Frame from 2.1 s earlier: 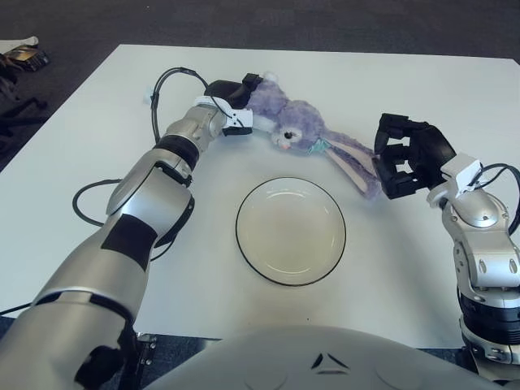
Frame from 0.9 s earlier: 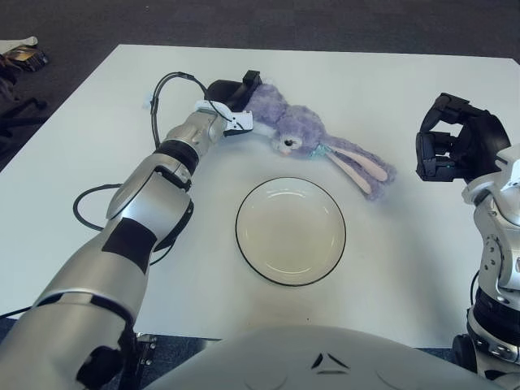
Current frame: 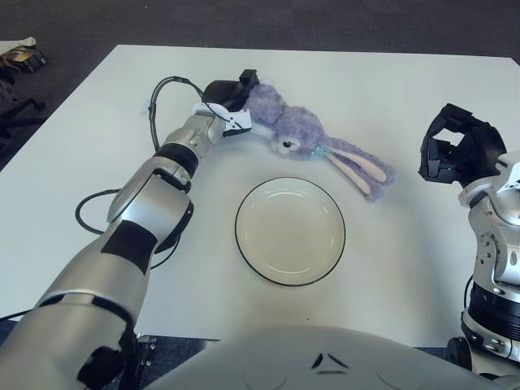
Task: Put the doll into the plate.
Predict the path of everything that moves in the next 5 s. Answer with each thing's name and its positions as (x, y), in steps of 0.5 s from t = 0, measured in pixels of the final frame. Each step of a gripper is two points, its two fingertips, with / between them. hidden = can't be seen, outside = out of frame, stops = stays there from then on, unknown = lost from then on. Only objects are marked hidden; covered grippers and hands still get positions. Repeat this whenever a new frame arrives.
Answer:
purple plush rabbit doll: (294, 132) (292, 132) (288, 132) (284, 131) (284, 131) (284, 132) (284, 134) (284, 137) (284, 141) (287, 142) (293, 141)
left gripper: (250, 123)/(260, 86) (248, 122)/(258, 85) (245, 121)/(255, 83) (242, 119)/(252, 80) (242, 118)/(252, 81) (242, 118)/(252, 81) (241, 116)/(252, 80) (239, 112)/(252, 77) (237, 108)/(251, 74) (235, 105)/(249, 72) (234, 102)/(246, 70)
right gripper: (423, 148)/(422, 149) (421, 155)/(419, 158) (417, 158)/(416, 161) (410, 163)/(409, 163) (398, 156)/(399, 155) (385, 149)/(388, 146) (377, 145)/(382, 142) stops

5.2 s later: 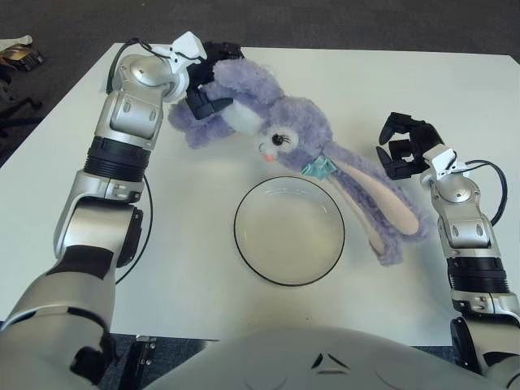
purple plush rabbit doll: (295, 141) (305, 148) (306, 165) (295, 197) (300, 208) stops
left gripper: (233, 101)/(245, 70) (231, 101)/(244, 70) (232, 107)/(248, 80) (236, 119)/(258, 103) (240, 124)/(258, 118) (242, 139)/(259, 134) (239, 151)/(257, 142) (238, 152)/(252, 137) (237, 153)/(247, 131) (237, 154)/(251, 113) (234, 165)/(257, 106)
right gripper: (377, 147)/(381, 145) (376, 149)/(380, 146) (375, 150)/(379, 148) (374, 151)/(377, 149) (373, 152)/(376, 150) (372, 152)/(376, 150) (371, 152)/(374, 150) stops

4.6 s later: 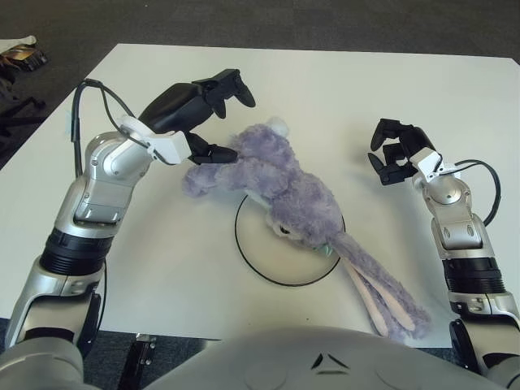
purple plush rabbit doll: (297, 209) (297, 209) (297, 210) (297, 211) (296, 212) (296, 213) (298, 211) (303, 208) (303, 207) (305, 209) (296, 219)
white plate with dark rim: (290, 232) (290, 232) (290, 232) (290, 232) (290, 232) (290, 232) (290, 232) (290, 232) (289, 232) (290, 233) (291, 248)
left gripper: (237, 154)/(253, 106) (233, 167)/(259, 106) (232, 180)/(263, 108) (230, 189)/(263, 117) (228, 195)/(260, 125) (226, 197)/(256, 131) (230, 197)/(255, 132) (243, 194)/(261, 124) (255, 188)/(268, 124) (258, 188)/(269, 136) (253, 196)/(271, 147)
right gripper: (368, 153)/(372, 150) (368, 153)/(372, 151) (367, 154)/(371, 151) (367, 156)/(371, 153) (366, 158)/(370, 154) (366, 160)/(370, 156) (366, 162)/(371, 158) (366, 165)/(371, 160) stops

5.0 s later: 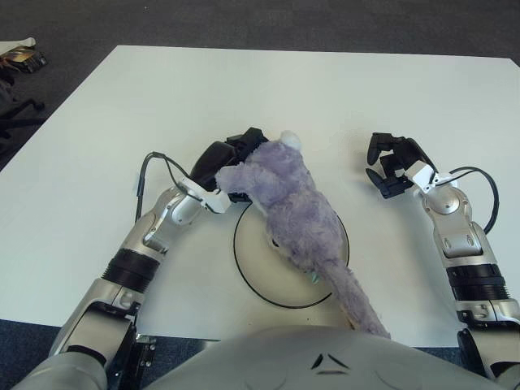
purple plush rabbit doll: (296, 219) (290, 211) (283, 203) (274, 195) (269, 188) (266, 181) (268, 174) (270, 167) (279, 146) (281, 126) (282, 114)
left gripper: (253, 196)/(271, 147) (248, 188)/(263, 140) (240, 178)/(255, 131) (231, 166)/(248, 119) (225, 157)/(246, 107) (220, 146)/(245, 95) (221, 135)/(243, 85) (222, 125)/(241, 74) (234, 115)/(244, 65) (240, 102)/(242, 54) (240, 95)/(240, 48)
right gripper: (366, 168)/(370, 164) (365, 169)/(370, 165) (364, 170)/(369, 166) (362, 171)/(367, 167) (360, 172)/(365, 168) (359, 171)/(364, 166) (356, 163)/(363, 157) (354, 155)/(362, 148) (352, 136)/(361, 128) (350, 118)/(359, 110) (345, 106)/(355, 97)

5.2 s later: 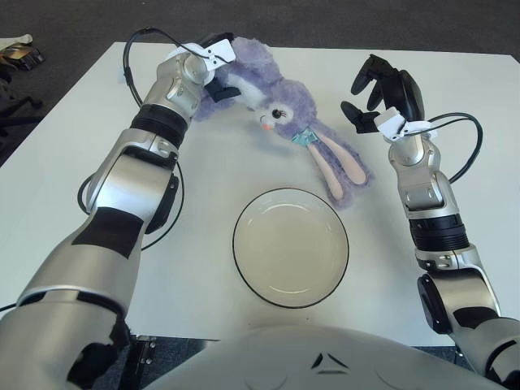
purple plush rabbit doll: (283, 110) (285, 109) (290, 106) (294, 105) (295, 102) (293, 104) (291, 103) (295, 107) (303, 115) (301, 117) (303, 120)
left gripper: (240, 93)/(239, 46) (243, 91)/(241, 45) (248, 89)/(244, 43) (252, 88)/(246, 40) (256, 82)/(251, 35) (259, 82)/(254, 36) (260, 81)/(256, 36) (263, 86)/(258, 41) (267, 92)/(263, 48) (268, 93)/(264, 49) (270, 96)/(266, 54)
right gripper: (342, 102)/(353, 93) (327, 108)/(340, 92) (319, 115)/(331, 71) (314, 110)/(329, 60) (309, 108)/(323, 57) (304, 113)/(318, 68) (297, 111)/(309, 72) (294, 107)/(303, 73) (292, 104)/(302, 72) (292, 106)/(302, 76) (292, 123)/(305, 88)

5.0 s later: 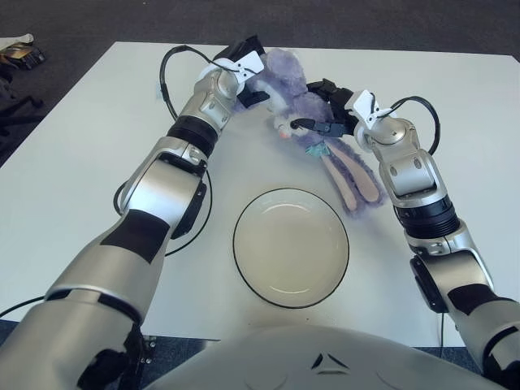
purple plush rabbit doll: (303, 120) (302, 120) (302, 119) (302, 117) (305, 116) (308, 115) (309, 115) (310, 109) (313, 108) (319, 109) (321, 110)
left gripper: (270, 96)/(266, 54) (271, 95)/(267, 56) (272, 92)/(269, 54) (274, 89)/(272, 52) (277, 88)/(275, 50) (280, 85)/(277, 46) (277, 83)/(276, 43) (266, 74)/(270, 35) (262, 60)/(265, 25) (247, 25)/(246, 9) (231, 15)/(219, 8)
right gripper: (292, 123)/(305, 88) (294, 126)/(307, 97) (297, 129)/(311, 98) (300, 128)/(314, 96) (304, 126)/(317, 95) (312, 126)/(322, 94) (319, 123)/(326, 93) (329, 113)/(334, 86) (334, 109)/(339, 87) (341, 108)/(348, 91) (345, 109)/(353, 93)

